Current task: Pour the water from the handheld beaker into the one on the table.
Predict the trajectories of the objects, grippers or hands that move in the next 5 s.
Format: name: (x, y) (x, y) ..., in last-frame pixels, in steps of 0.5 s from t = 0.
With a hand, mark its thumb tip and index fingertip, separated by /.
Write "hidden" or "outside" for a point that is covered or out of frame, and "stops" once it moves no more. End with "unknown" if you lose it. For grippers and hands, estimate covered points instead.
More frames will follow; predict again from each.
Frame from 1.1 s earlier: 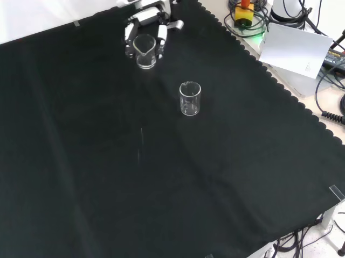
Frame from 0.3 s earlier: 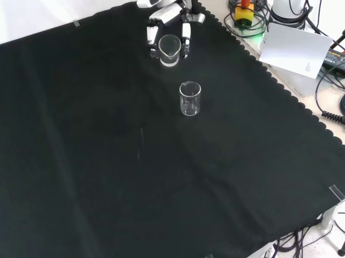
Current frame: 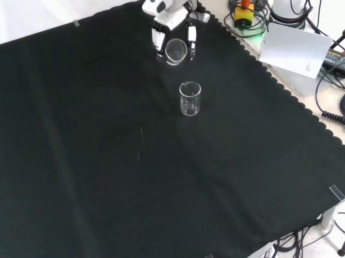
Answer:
clear glass beaker: (176, 52) (186, 61) (187, 64) (188, 67) (191, 67) (193, 60) (190, 64) (190, 66) (192, 69) stops
white five-fingered robot hand: (191, 58)/(161, 59) (201, 66)/(171, 70) (201, 69)/(172, 73) (203, 70)/(174, 76) (205, 70)/(176, 77) (207, 64)/(177, 70) (205, 67)/(175, 75) (204, 68)/(175, 76) (206, 70)/(177, 80) (205, 73)/(175, 82) (204, 73)/(175, 83)

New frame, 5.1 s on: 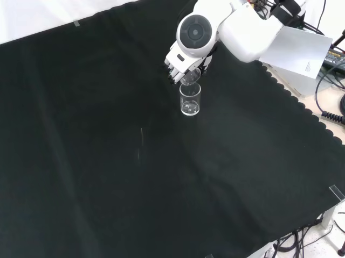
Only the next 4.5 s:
clear glass beaker: (190, 71) (191, 72) (191, 72) (191, 72) (190, 72) (189, 70) (186, 67) (182, 64) (173, 60) (163, 58)
white five-fingered robot hand: (204, 73)/(175, 83) (205, 74)/(176, 84) (205, 74)/(177, 86) (205, 74)/(177, 86) (204, 73)/(176, 85) (204, 72)/(174, 82) (202, 68)/(171, 77) (198, 66)/(167, 74) (189, 65)/(157, 69) (180, 64)/(148, 66)

